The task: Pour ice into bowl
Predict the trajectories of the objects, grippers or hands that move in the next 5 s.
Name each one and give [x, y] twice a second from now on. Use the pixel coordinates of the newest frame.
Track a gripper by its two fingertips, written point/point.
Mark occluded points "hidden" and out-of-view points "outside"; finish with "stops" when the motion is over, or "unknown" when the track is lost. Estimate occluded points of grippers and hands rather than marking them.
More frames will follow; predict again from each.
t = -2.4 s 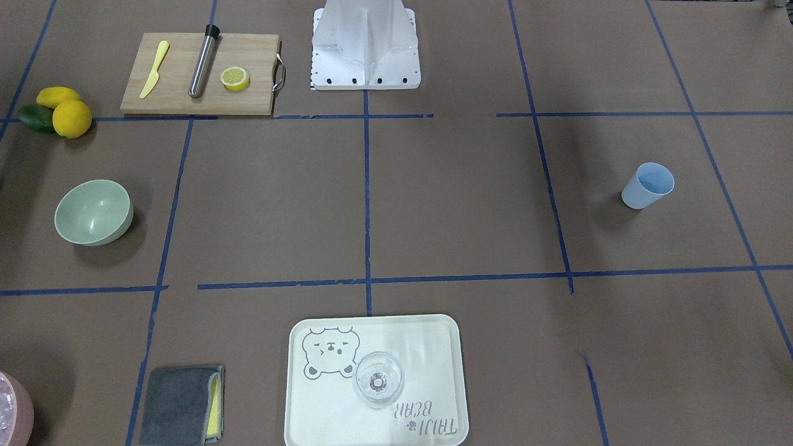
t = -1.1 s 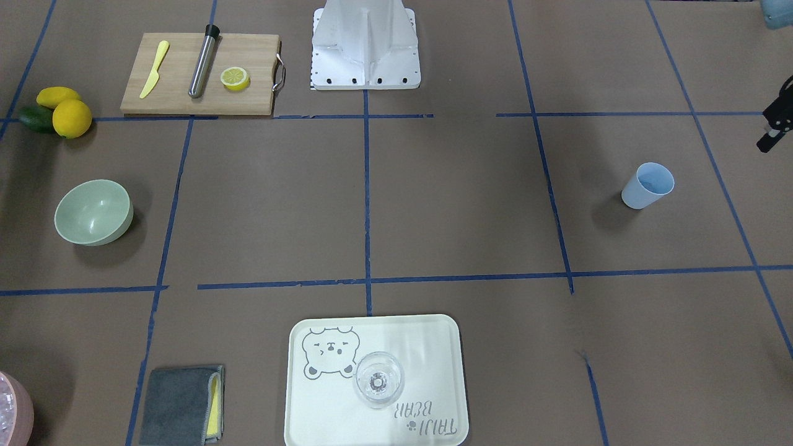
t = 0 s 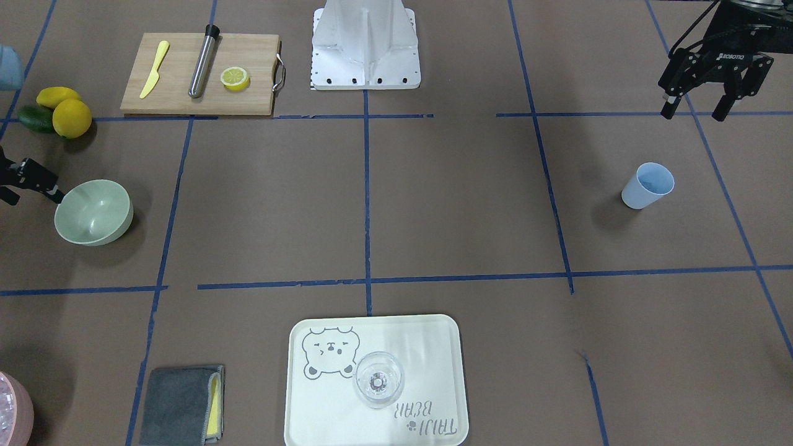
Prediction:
pale green bowl: [94, 213] [97, 207] [100, 201] [113, 188] [207, 183] [315, 179] [371, 178] [416, 178] [462, 177] stops
robot's left gripper: [715, 120]/[667, 118] [713, 120]/[665, 118] [716, 123]/[668, 122] [719, 117]/[672, 114] [717, 108]/[671, 106] [677, 117]/[637, 118] [664, 135]/[626, 139] [666, 154]/[628, 159] [661, 166]/[623, 171] [659, 173]/[622, 179] [661, 174]/[624, 181]
robot's right gripper: [59, 201]/[18, 203] [89, 204]/[48, 205] [85, 205]/[70, 206] [91, 194]/[89, 195] [160, 190]/[158, 191] [282, 185]/[280, 185] [382, 178]/[379, 178] [424, 184]/[422, 183] [431, 175]/[429, 175] [438, 180]/[430, 179] [459, 176]/[420, 172]

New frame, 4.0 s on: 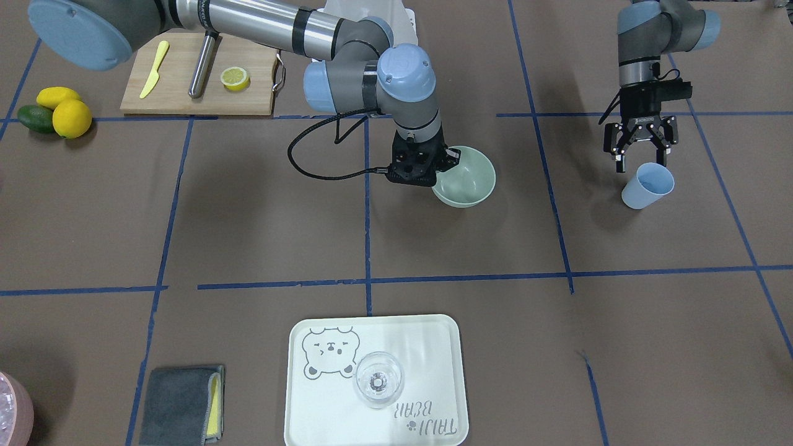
light blue cup: [647, 186] [647, 186] [647, 186] [647, 186] [649, 188] [651, 189] [654, 190] [630, 188] [594, 184] [557, 179] [542, 171]
clear ice cubes: hidden hidden hidden hidden hidden [648, 193] [653, 194] [630, 191] [594, 187] [558, 182] hidden
robot's left gripper: [661, 167]/[623, 172] [660, 173]/[622, 179] [661, 174]/[624, 181] [664, 179]/[626, 185] [668, 186]/[630, 193] [671, 193]/[634, 200] [667, 204]/[635, 207] [646, 207]/[609, 206] [595, 213]/[558, 208] [575, 194]/[539, 196] [560, 181]/[527, 187]
robot's right gripper: [431, 175]/[429, 175] [439, 180]/[430, 179] [459, 176]/[420, 172] [457, 182]/[414, 179] [440, 190]/[396, 187] [415, 191]/[371, 189] [396, 188]/[353, 187] [366, 178]/[324, 177] [352, 172]/[310, 171] stops

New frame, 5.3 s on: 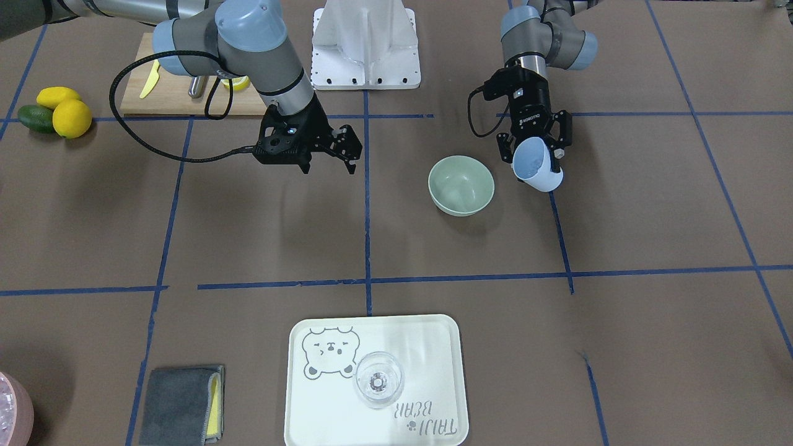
light blue cup: [537, 165] [529, 161] [519, 160] [513, 159] [515, 158] [516, 156] [524, 153] [531, 151] [543, 150] [571, 156] [594, 152]
robot's left gripper: [555, 174]/[525, 182] [545, 167]/[524, 180] [521, 164]/[511, 178] [512, 164]/[510, 177] [513, 162]/[516, 176] [514, 161]/[519, 175] [515, 158]/[520, 173] [516, 151]/[519, 167] [542, 155]/[538, 167] [572, 166]/[560, 172] [620, 158]/[595, 158]

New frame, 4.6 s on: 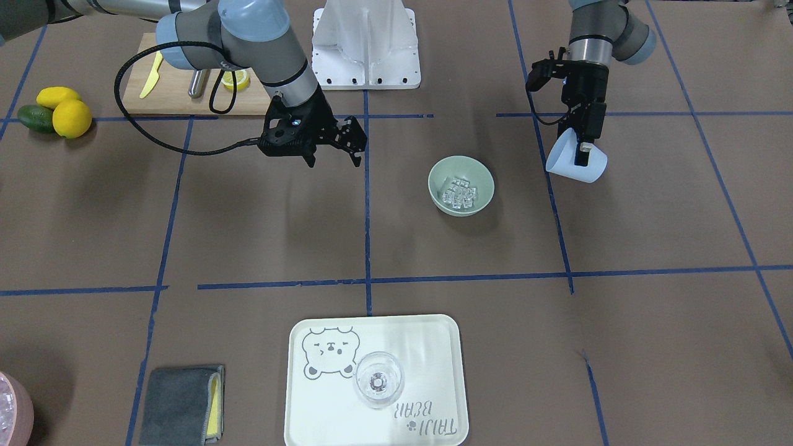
light blue cup: [576, 157] [598, 151] [620, 145] [640, 142] [645, 154] [650, 166] [653, 175] [647, 178] stops
robot's left gripper: [579, 166]/[566, 171] [627, 156]/[599, 155] [645, 154]/[609, 150] [655, 158]/[625, 153] [681, 171]/[654, 168] [673, 183]/[646, 182] [666, 185]/[639, 185] [657, 190]/[631, 189] [658, 190]/[630, 190] [663, 186]/[624, 186] [660, 180]/[620, 179]

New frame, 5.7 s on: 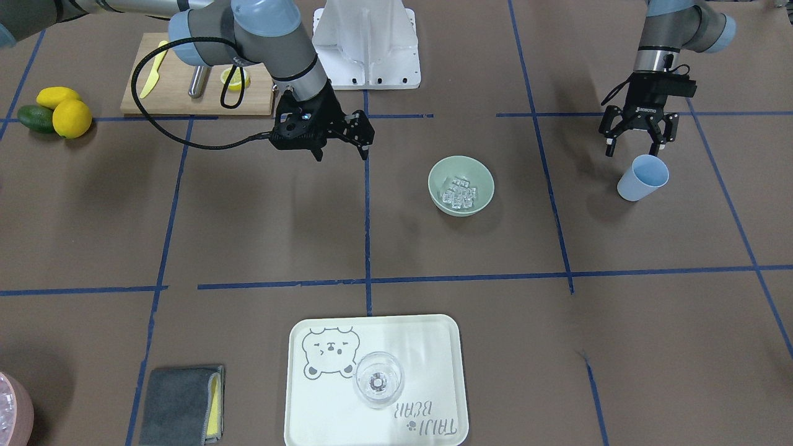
pale green bowl: [461, 186] [461, 186] [461, 186] [461, 186] [463, 182] [466, 177] [439, 175] [326, 183] [214, 190] [121, 198] [74, 204]
clear ice cubes: [458, 193] [458, 193] [458, 193] [458, 193] [460, 189] [462, 184] [436, 183] [330, 189] [223, 196] [135, 202] [90, 208]
robot's left gripper: [649, 160]/[610, 156] [643, 134]/[601, 130] [668, 126]/[621, 121] [708, 135]/[656, 129] [731, 145]/[675, 138] [730, 148]/[675, 141] [783, 162]/[723, 151] outside/[774, 172] outside/[787, 168] stops
robot's right gripper: [363, 157]/[322, 159] [380, 153]/[338, 156] [424, 173]/[381, 174] [452, 190]/[410, 190] [451, 194]/[417, 193] [439, 188]/[434, 188] [431, 177]/[428, 178] [328, 178]/[326, 178] [180, 192]/[178, 192] [93, 211]/[91, 211] [48, 210]/[46, 211]

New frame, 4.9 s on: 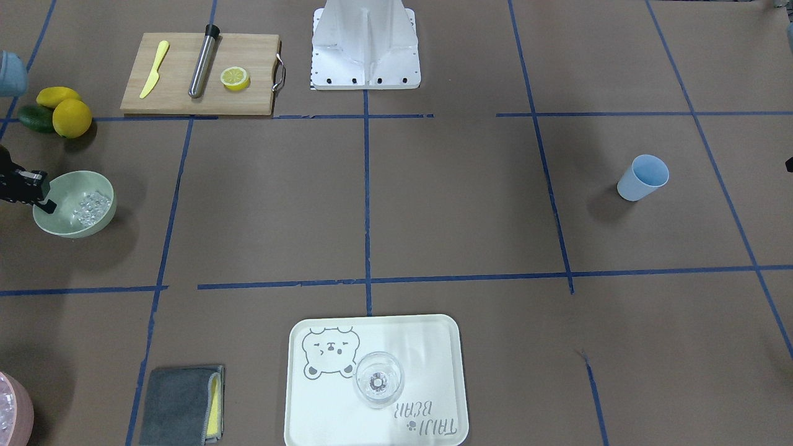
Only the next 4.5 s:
robot's left gripper: outside/[789, 167] outside/[789, 167] outside/[790, 167] outside/[790, 167] outside/[790, 167] outside/[792, 167] outside outside outside outside
robot's right gripper: [54, 211]/[52, 211] [45, 210]/[43, 210] [52, 205]/[39, 206] [34, 203]/outside outside outside outside outside stops

